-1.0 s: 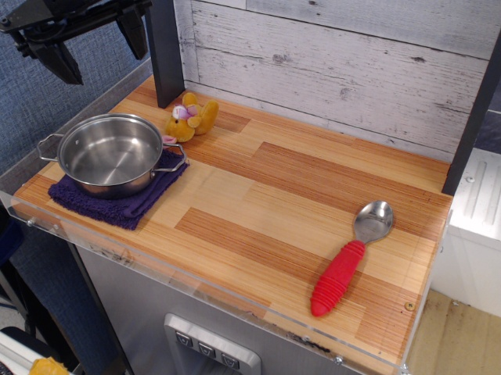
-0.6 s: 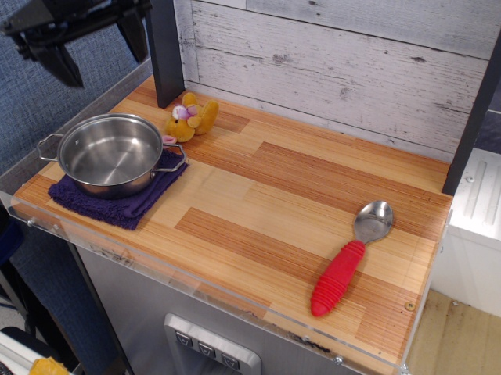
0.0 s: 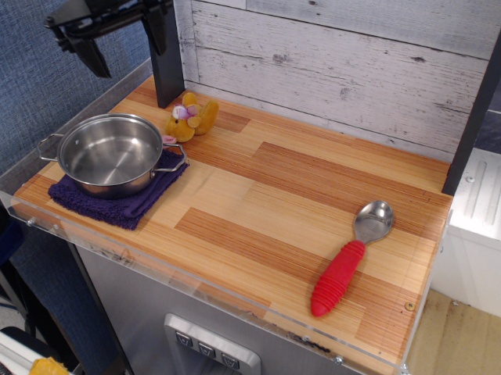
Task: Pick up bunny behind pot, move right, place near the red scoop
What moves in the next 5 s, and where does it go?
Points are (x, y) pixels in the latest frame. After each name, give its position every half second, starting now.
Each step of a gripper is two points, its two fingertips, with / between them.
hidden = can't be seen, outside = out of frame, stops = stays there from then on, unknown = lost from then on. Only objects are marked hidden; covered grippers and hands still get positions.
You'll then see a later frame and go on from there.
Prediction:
yellow plush bunny: (190, 121) (190, 121) (190, 121) (190, 124) (194, 120) (185, 112) (175, 105) (163, 53) (196, 14) (240, 56) (271, 130)
black robot gripper: (106, 77)/(160, 54) (127, 88)/(177, 68) (139, 109)/(187, 91) (142, 128)/(189, 113) (162, 127)/(200, 110) (159, 116)/(187, 102) (155, 105)/(174, 95) (143, 54)/(160, 42) (176, 14)/(193, 2) (213, 56)/(240, 43) (247, 128)/(273, 120)

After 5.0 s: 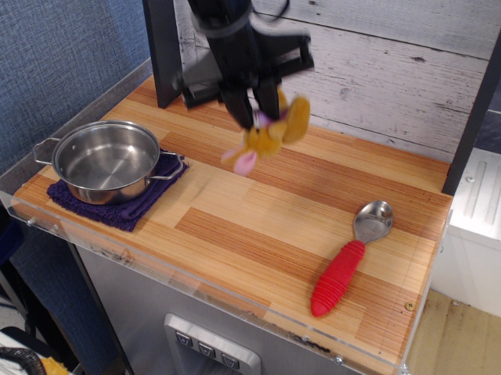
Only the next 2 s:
yellow plush bunny: (271, 130) (279, 177) (280, 210) stops
black robot gripper: (247, 128)/(273, 120) (258, 174)/(282, 166) (261, 205)/(284, 198) (246, 193)/(288, 180) (231, 180)/(292, 162)

